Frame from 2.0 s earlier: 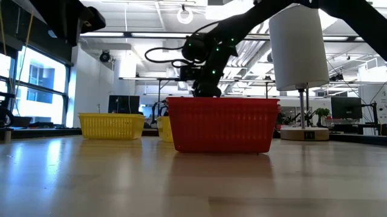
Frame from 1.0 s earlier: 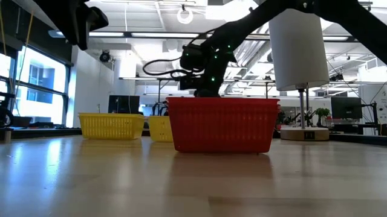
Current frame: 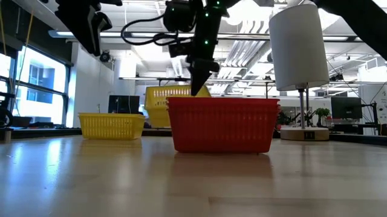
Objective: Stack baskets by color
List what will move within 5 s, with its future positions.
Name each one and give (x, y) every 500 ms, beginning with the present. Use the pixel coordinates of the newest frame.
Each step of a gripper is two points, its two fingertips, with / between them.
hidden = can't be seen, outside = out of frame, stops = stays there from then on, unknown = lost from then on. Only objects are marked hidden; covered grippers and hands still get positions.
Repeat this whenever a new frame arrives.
yellow plastic basket: (178, 106) (173, 87) (168, 75) (167, 73) (171, 74) (164, 66) (160, 62) stops
robot's left gripper: (99, 56)/(94, 54) (108, 55)/(106, 55) (130, 49)/(128, 50) (138, 49)/(137, 51) (136, 50)/(135, 52) (122, 51)/(123, 52) (128, 44)/(131, 44) (126, 42)/(130, 42) (128, 46)/(131, 46) (129, 45)/(132, 46) (129, 50)/(132, 51)
robot's right gripper: (193, 96)/(193, 96) (188, 73)/(188, 73) (181, 61)/(181, 61) (183, 62)/(183, 62) (184, 59)/(184, 59) (185, 54)/(185, 54) (182, 51)/(182, 51) (184, 52)/(184, 52) (185, 54)/(185, 54) stops

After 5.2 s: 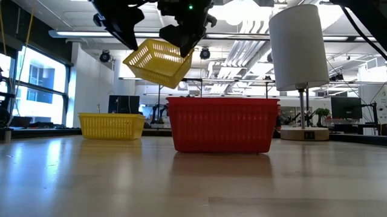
yellow plastic basket: (159, 63) (157, 62) (156, 62) (156, 62) (156, 61) (156, 61) (141, 47) (152, 39) (154, 39) (153, 41) (152, 42)
robot's left gripper: (130, 51)/(134, 52) (126, 43)/(128, 45) (125, 39)/(126, 39) (127, 41)/(128, 41) (129, 35)/(130, 33) (124, 18)/(122, 13) (138, 9)/(136, 5) (128, 21)/(128, 19) (124, 22)/(126, 22) (123, 23)/(127, 23) (124, 20)/(128, 18)
robot's right gripper: (182, 55)/(182, 55) (180, 54)/(180, 54) (179, 54)/(179, 54) (181, 55)/(181, 55) (183, 52)/(183, 52) (184, 57)/(184, 57) (158, 44)/(158, 44) (176, 40)/(176, 40) (178, 34)/(178, 34) (175, 37)/(175, 37) (174, 38)/(174, 38)

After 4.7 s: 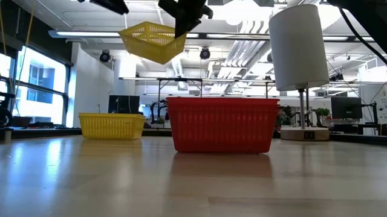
yellow plastic basket: (152, 42) (151, 42) (154, 45) (150, 44) (148, 44) (141, 49) (122, 61) (119, 74) (117, 86) (115, 96) (114, 105)
robot's left gripper: (124, 14)/(127, 13) (126, 29)/(130, 26) (128, 32)/(131, 29) (128, 40)/(131, 38) (130, 41)/(130, 41) (126, 44)/(126, 44) (104, 54)/(104, 54) (98, 69)/(98, 69) (95, 84)/(95, 84) (93, 93)/(93, 93) (92, 101)/(92, 101)
robot's right gripper: (176, 39)/(176, 39) (174, 39)/(174, 39) (176, 41)/(176, 41) (172, 40)/(172, 40) (171, 39)/(171, 39) (171, 40)/(173, 40) (171, 40)/(175, 40) (181, 50)/(184, 49) (195, 60)/(199, 59) (198, 61)/(201, 60) (199, 61)/(202, 60)

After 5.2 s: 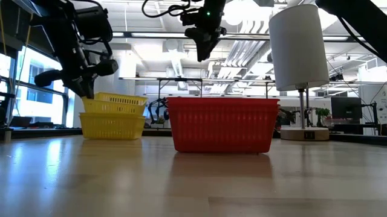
yellow plastic basket: (114, 107) (114, 114) (118, 117) (120, 119) (119, 121) stops
yellow plastic basket: (112, 126) (113, 126) (117, 126) (119, 126) stops
robot's left gripper: (91, 103)/(92, 103) (89, 104)/(94, 103) (100, 90)/(106, 89) (91, 94)/(97, 93) (104, 90)/(108, 89) (96, 109)/(99, 108) (95, 114)/(98, 114) (98, 114)/(101, 112) (99, 109)/(101, 106) stops
robot's right gripper: (199, 61)/(202, 60) (198, 62)/(201, 61) (198, 62)/(201, 61) (200, 63)/(204, 62) (216, 67)/(218, 67) (210, 54)/(211, 58) (211, 38)/(212, 44) (211, 44)/(211, 48) (213, 39)/(211, 43) (264, 63)/(261, 66) (254, 68)/(253, 74)

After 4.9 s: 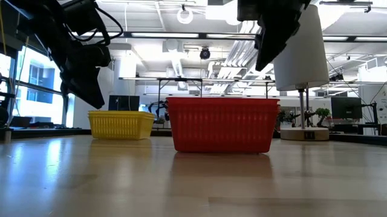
red plastic basket: (223, 124) (223, 124) (223, 124) (224, 125) (222, 125) (215, 126) (211, 126) stops
robot's left gripper: (101, 108)/(103, 105) (99, 105)/(100, 102) (101, 96)/(101, 90) stops
robot's right gripper: (260, 65)/(258, 70) (237, 70)/(235, 76) (214, 91)/(211, 95) (216, 114)/(214, 116) (212, 119)/(212, 119) (201, 122)/(203, 122) (204, 121)/(208, 121) (206, 120)/(210, 120) (206, 110)/(209, 109) (229, 105)/(230, 105) (263, 98)/(261, 95)

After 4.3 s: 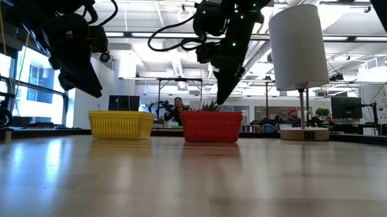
black plastic basket: hidden hidden hidden hidden hidden hidden hidden hidden (379, 126) (356, 130) (337, 130)
robot's right gripper: (217, 104)/(219, 104) (248, 102)/(247, 100) (283, 93)/(281, 89) (346, 77)/(346, 77) outside outside outside outside (381, 120)/outside (327, 117)/(337, 117) (311, 117)/(319, 116)

